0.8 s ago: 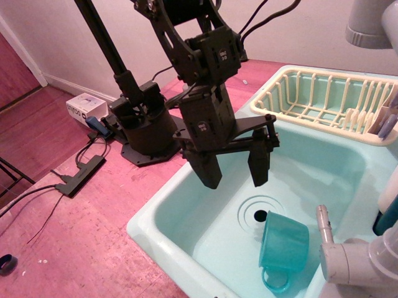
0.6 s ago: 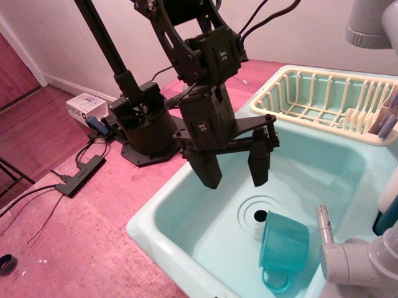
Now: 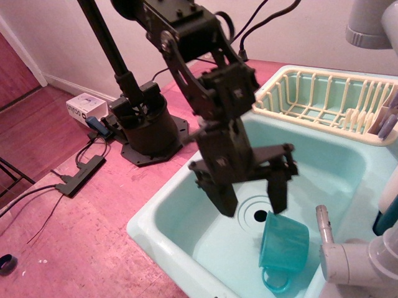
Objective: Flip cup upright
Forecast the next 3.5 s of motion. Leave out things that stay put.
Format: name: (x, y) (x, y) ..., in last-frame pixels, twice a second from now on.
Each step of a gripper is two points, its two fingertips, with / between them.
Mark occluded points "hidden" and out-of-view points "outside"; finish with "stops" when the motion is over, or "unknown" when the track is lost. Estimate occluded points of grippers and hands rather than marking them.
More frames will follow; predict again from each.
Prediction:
teal plastic cup: (284, 246) (277, 245) (244, 235) (212, 225) (207, 229) (209, 236) (210, 240) (210, 240)
black robot gripper: (229, 215)/(279, 211) (248, 237)/(299, 237) (236, 235)/(271, 237) (224, 233)/(243, 238) (215, 235)/(243, 247) (206, 239)/(250, 259) (201, 241)/(255, 266) (201, 241)/(255, 266)

